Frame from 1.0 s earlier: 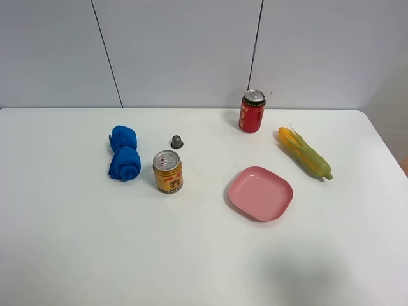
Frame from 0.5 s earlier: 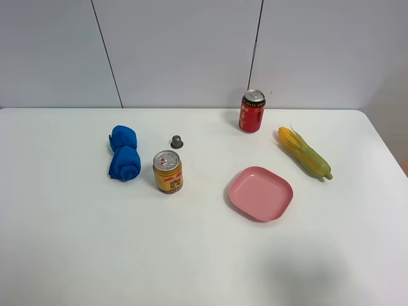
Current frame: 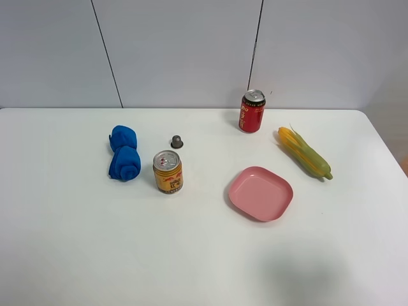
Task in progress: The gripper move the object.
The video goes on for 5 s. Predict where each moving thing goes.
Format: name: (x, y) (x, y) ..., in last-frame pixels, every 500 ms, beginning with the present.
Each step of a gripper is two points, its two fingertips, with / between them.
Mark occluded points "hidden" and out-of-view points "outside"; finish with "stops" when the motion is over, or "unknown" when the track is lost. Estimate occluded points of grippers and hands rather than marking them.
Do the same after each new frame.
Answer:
gold drink can: (168, 171) (168, 171) (168, 171) (168, 171) (168, 171) (168, 171) (168, 171) (168, 171) (168, 171) (164, 170) (100, 130)
black robot gripper: outside outside outside outside (125, 124)/(144, 128) (144, 144)/(155, 139) (166, 167)/(168, 152) (173, 179)/(173, 159) (170, 182)/(172, 162) (163, 179)/(169, 163) (85, 130)/(116, 124)

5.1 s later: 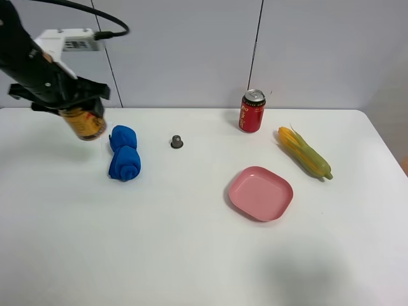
gold drink can: (82, 119) (47, 130) (69, 149) (73, 150) stops
black robot gripper: (62, 115)/(100, 112) (29, 131)/(65, 124) (52, 150)/(85, 144) (55, 154)/(91, 148) (52, 139)/(90, 132) (37, 87)/(78, 76) outside outside outside outside outside

